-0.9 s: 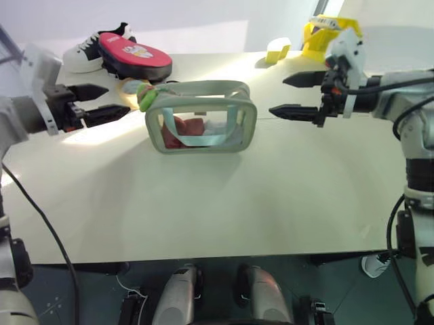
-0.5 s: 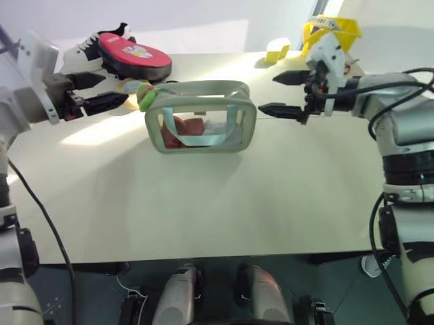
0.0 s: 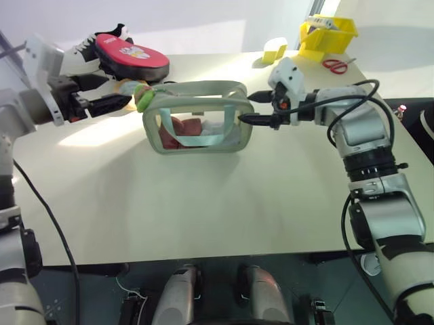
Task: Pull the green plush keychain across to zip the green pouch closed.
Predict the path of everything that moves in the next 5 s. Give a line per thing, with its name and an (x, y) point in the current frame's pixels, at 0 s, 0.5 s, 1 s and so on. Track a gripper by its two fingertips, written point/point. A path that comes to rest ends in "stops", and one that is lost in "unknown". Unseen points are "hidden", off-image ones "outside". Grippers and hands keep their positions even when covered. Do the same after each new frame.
green pouch with clear window: (199, 118) (204, 124) (206, 128) (208, 130) (206, 130) (205, 130) (203, 133) (200, 134) (200, 133) (203, 132) (205, 131)
green plush keychain: (144, 97) (151, 102) (154, 99) (159, 83) (185, 94) (190, 96) (187, 97) (183, 97) (182, 97) (210, 80) (280, 96)
left gripper: (110, 79)/(132, 98) (111, 87)/(134, 102) (138, 96)/(148, 104) (158, 87)/(159, 91) (176, 86)/(180, 112) (163, 107)/(174, 128) (160, 125)/(165, 131) (159, 128)/(161, 130) (159, 128)/(161, 130) (161, 127)/(163, 130) (163, 129)/(165, 131)
right gripper: (247, 97)/(237, 118) (250, 108)/(246, 114) (252, 117)/(249, 121) (254, 122)/(252, 125) (252, 122)/(249, 126) (252, 123)/(248, 126) (249, 124)/(247, 127) (246, 79)/(240, 102) (195, 85)/(187, 109) (205, 77)/(202, 85) (279, 93)/(279, 98)

